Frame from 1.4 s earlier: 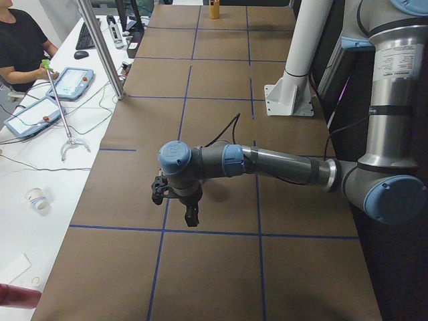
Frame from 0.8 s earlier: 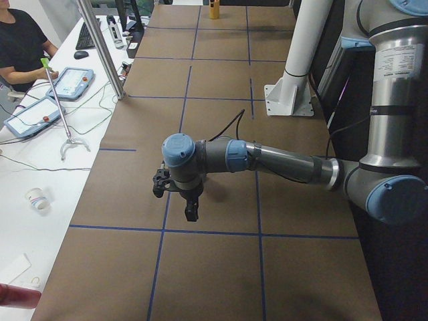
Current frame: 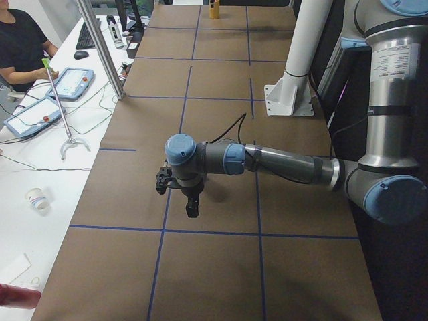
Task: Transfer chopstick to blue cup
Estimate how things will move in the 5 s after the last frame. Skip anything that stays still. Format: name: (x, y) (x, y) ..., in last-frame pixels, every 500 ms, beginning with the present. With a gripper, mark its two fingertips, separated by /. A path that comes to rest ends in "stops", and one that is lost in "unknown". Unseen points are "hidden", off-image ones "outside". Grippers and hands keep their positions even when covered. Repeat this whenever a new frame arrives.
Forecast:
blue cup: (200, 175) (200, 175) (200, 175) (196, 163) (189, 139) (196, 101) (201, 91) (207, 90) (209, 91) stops
robot's left gripper: (196, 214)/(199, 191) (195, 193)/(197, 174) (193, 186)/(195, 168) (196, 183)/(198, 170) (187, 142)/(187, 141) (196, 102)/(196, 101) (204, 91)/(204, 90) (207, 93)/(207, 92) (211, 93)/(211, 93) (212, 88)/(212, 80) (203, 81)/(202, 67)

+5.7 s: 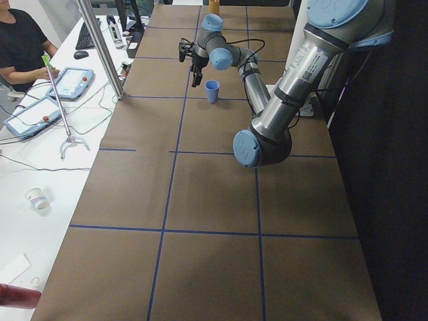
pink chopstick: hidden hidden hidden hidden hidden hidden hidden hidden hidden (182, 10) (189, 22)
yellow wooden cup: (214, 8) (214, 8) (214, 8) (212, 8) (209, 7) (206, 7) (204, 8) stops
robot's left gripper: (194, 87)/(193, 73) (194, 90)/(193, 76) (194, 91)/(193, 77) (193, 90)/(192, 76) (193, 90)/(192, 75) (193, 89)/(192, 75) (193, 89)/(192, 75) (193, 89)/(192, 75) (193, 90)/(191, 75) (191, 93)/(189, 79) (185, 100)/(183, 86)
robot's right gripper: outside outside outside outside outside outside outside outside outside outside (192, 14)/(191, 14)

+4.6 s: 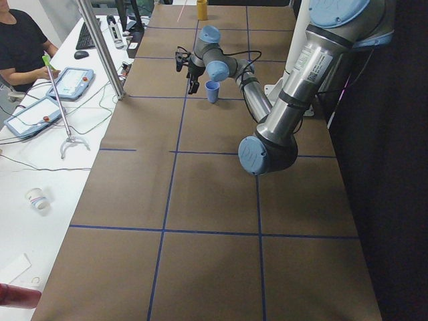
pink chopstick: (182, 10) (191, 24) (200, 38) (208, 50) (215, 59) (216, 67) (216, 74) (216, 80) stops
robot's left gripper: (190, 94)/(188, 79) (184, 101)/(183, 87) (180, 109)/(179, 94) (178, 113)/(177, 99) (177, 114)/(177, 99) (177, 114)/(177, 100) (177, 115)/(176, 101) (176, 116)/(176, 101) (174, 124)/(175, 110) (171, 157)/(176, 142) (161, 198)/(171, 180)
robot's right gripper: outside (193, 18)/(192, 18) (205, 32)/(204, 32) (216, 42)/(215, 41) (223, 49)/(222, 48) (225, 55)/(224, 55) (226, 61)/(224, 60) (228, 62)/(219, 58) (212, 41)/(203, 34) (202, 16)/(198, 9) (196, 2)/outside

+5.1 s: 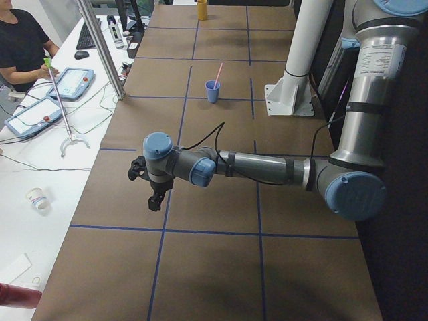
robot's left gripper: (158, 209)/(169, 190) (166, 232)/(175, 209) (167, 227)/(174, 203) (166, 218)/(173, 195) (177, 212)/(184, 189) (183, 212)/(190, 189) (183, 212)/(190, 189) (184, 216)/(191, 193) (183, 222)/(190, 199) stops
robot's right gripper: (197, 2)/outside (201, 1)/outside (206, 3)/outside (206, 1)/outside stops

